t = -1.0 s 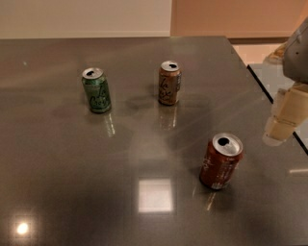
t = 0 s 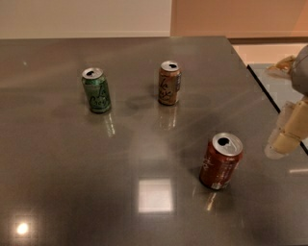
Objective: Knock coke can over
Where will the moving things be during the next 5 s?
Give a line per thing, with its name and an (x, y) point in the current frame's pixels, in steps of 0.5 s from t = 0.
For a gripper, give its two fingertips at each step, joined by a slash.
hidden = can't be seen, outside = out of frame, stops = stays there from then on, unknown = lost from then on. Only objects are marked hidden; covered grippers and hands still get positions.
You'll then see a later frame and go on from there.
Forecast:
red coke can: (220, 162) (220, 162) (220, 162) (219, 164) (218, 166) (219, 164) (225, 156) (232, 152) (242, 154) stops
robot gripper: (267, 71)/(272, 154) (253, 87)/(264, 176) (230, 112)/(242, 206) (221, 123)/(230, 198) (213, 134)/(217, 191) (209, 138)/(210, 181) (215, 128)/(214, 169) (220, 125)/(222, 165) (228, 127)/(234, 170) (225, 130)/(235, 171) (222, 133)/(237, 172)

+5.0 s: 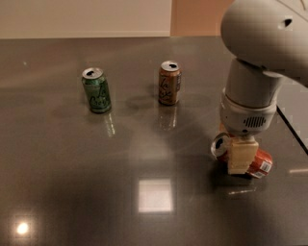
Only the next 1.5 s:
red coke can: (242, 156) (233, 153) (223, 155) (215, 158)
robot gripper: (222, 133)/(237, 172) (214, 130)/(228, 170) (208, 127)/(225, 175) (204, 126)/(225, 181)

